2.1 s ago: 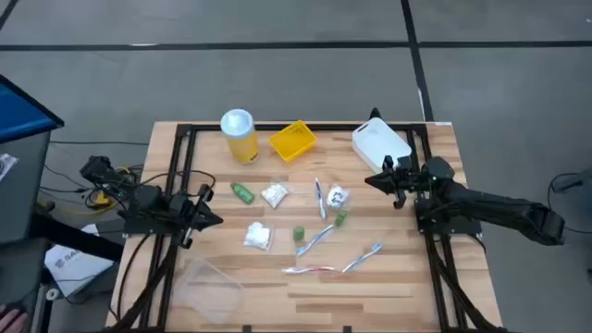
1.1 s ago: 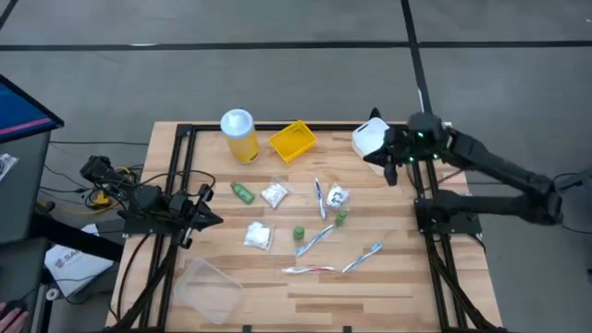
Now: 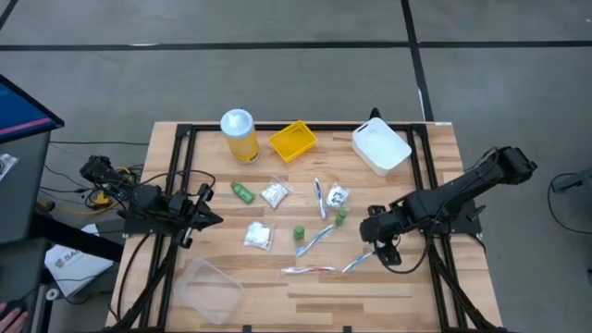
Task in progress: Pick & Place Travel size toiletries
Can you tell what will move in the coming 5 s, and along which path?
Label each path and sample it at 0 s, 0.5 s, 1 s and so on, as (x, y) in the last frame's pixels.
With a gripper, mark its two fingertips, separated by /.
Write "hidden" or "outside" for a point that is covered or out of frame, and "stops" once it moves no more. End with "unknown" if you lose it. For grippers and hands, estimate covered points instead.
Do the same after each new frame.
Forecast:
light blue wrapped toothbrush: (363, 257) (363, 257) (362, 256) (346, 230) (307, 195) (273, 201) (268, 201) (264, 199) (250, 221) (225, 267) (215, 285)
robot's left gripper: (223, 221)/(223, 221) (223, 221)/(223, 222) (222, 221)/(222, 221) (214, 193)/(214, 193) (238, 187)/(238, 193) (259, 186)/(261, 208) (264, 189)/(263, 208) (264, 197)/(264, 199) (254, 217)/(254, 218) (225, 275)/(225, 276) (214, 291)/(214, 292)
robot's right gripper: (374, 255)/(370, 239) (374, 262)/(370, 247) (374, 253)/(374, 252) (349, 229)/(349, 229) (302, 190)/(302, 190) (275, 204)/(275, 204) (266, 205)/(266, 205) (266, 206)/(266, 206) (305, 200)/(300, 186) (325, 198)/(320, 184) (325, 201)/(321, 190)

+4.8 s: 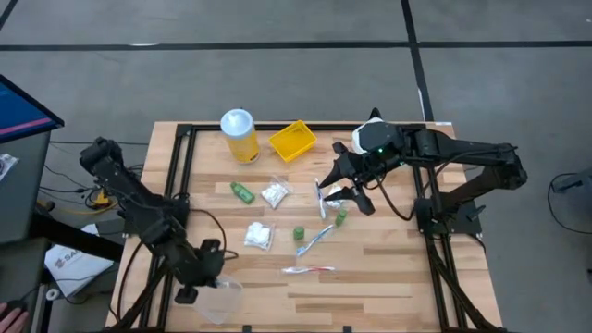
red wrapped toothbrush: (308, 269) (308, 269) (308, 269) (308, 269) (308, 269) (308, 269) (308, 269) (308, 269) (310, 270) (312, 272) (268, 278)
robot's left gripper: (215, 288)/(214, 289) (215, 291)/(214, 293) (211, 292)/(207, 300) (224, 281)/(219, 295) (273, 238)/(272, 253) (292, 255)/(288, 269) (294, 264)/(290, 278) (295, 263)/(293, 277) (295, 267)/(294, 273) (296, 270)/(296, 273) (252, 272)/(251, 276)
robot's right gripper: (325, 200)/(321, 189) (326, 201)/(322, 190) (328, 204)/(323, 190) (344, 211)/(340, 198) (368, 239)/(363, 228) (393, 224)/(390, 217) stops

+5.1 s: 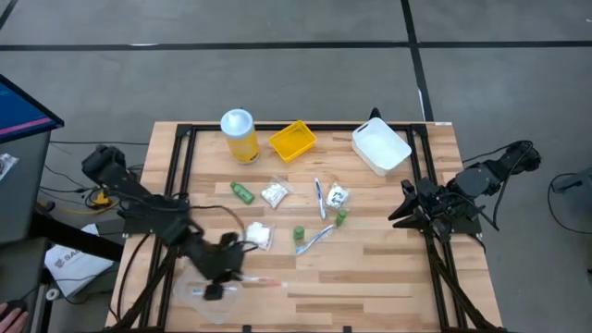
red wrapped toothbrush: (257, 279) (241, 283) (224, 286) (211, 289) stops
robot's left gripper: (238, 279)/(238, 283) (190, 290)/(189, 294) (193, 285)/(193, 289) (197, 289)/(197, 296) (203, 284)/(202, 303) (269, 236)/(273, 251) (289, 241)/(293, 256) (295, 247)/(300, 260) (296, 247)/(300, 259) (297, 253)/(299, 258) (298, 256)/(299, 261)

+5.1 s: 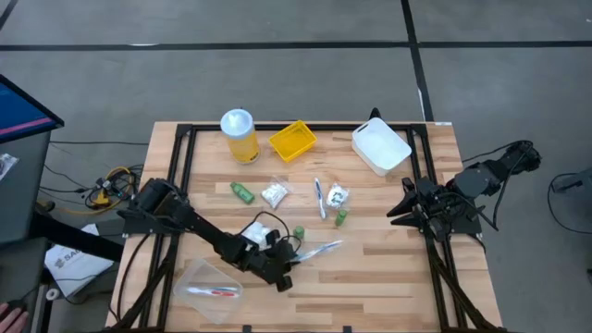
light blue wrapped toothbrush: (317, 251) (283, 267) (253, 278) (225, 287) (209, 292) stops
small bag of white items: (338, 196) (338, 196) (338, 196) (338, 196) (338, 196) (338, 196) (338, 196) (338, 196) (338, 197) (341, 193) (355, 175)
small green bottle: (340, 218) (340, 218) (340, 218) (340, 218) (340, 218) (340, 218) (340, 218) (340, 218) (340, 218) (342, 220) (349, 230)
robot's left gripper: (299, 257)/(300, 261) (270, 267)/(269, 273) (199, 284)/(197, 289) (177, 290)/(176, 296) (181, 290)/(180, 296) (187, 282)/(186, 301) (220, 254)/(224, 270) (229, 226)/(234, 241) (230, 224)/(235, 238) stops
robot's right gripper: (391, 223)/(388, 217) (391, 223)/(388, 217) (391, 223)/(388, 217) (391, 223)/(388, 217) (391, 223)/(388, 217) (391, 223)/(388, 217) (354, 181)/(356, 176) (314, 177)/(323, 168) (312, 183)/(320, 174) (314, 188)/(321, 181) (313, 182)/(314, 180)

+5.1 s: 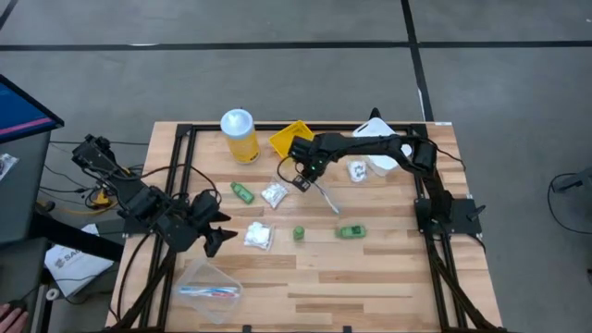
dark blue wrapped toothbrush: (325, 196) (290, 179) (270, 198) (269, 211) (261, 218) (243, 239) (225, 260) (214, 274) (215, 277) stops
robot's left gripper: (231, 218)/(237, 232) (233, 197)/(242, 210) (254, 188)/(258, 207) (277, 189)/(277, 208) (279, 200)/(279, 201) (277, 209)/(277, 209) (235, 264)/(235, 264) (217, 285)/(217, 285) (214, 286)/(210, 295) (238, 226)/(241, 237) (239, 165)/(239, 165)
robot's right gripper: (308, 178)/(309, 176) (270, 158)/(270, 157) (258, 183)/(258, 182) (257, 194)/(257, 192) (257, 190)/(257, 188) (278, 179)/(276, 167) (333, 164)/(330, 149) (329, 163)/(327, 153) (327, 164)/(325, 154) (361, 150)/(360, 142) (414, 135)/(414, 135)

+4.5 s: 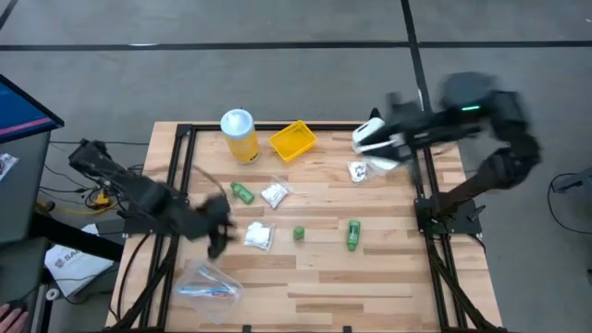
robot's left gripper: (238, 226)/(241, 237) (239, 165)/(239, 165) (229, 164)/(231, 165) (222, 179)/(235, 184) (222, 178)/(235, 183) (223, 176)/(236, 181) stops
robot's right gripper: (361, 150)/(360, 142) (414, 135)/(414, 135) (427, 137)/(427, 137) (391, 153)/(391, 153) (366, 230)/(362, 223) (358, 251)/(348, 244) (354, 254)/(345, 248) (350, 250)/(342, 244) (344, 251)/(335, 244) (360, 246)/(351, 241) (351, 240)/(346, 233)

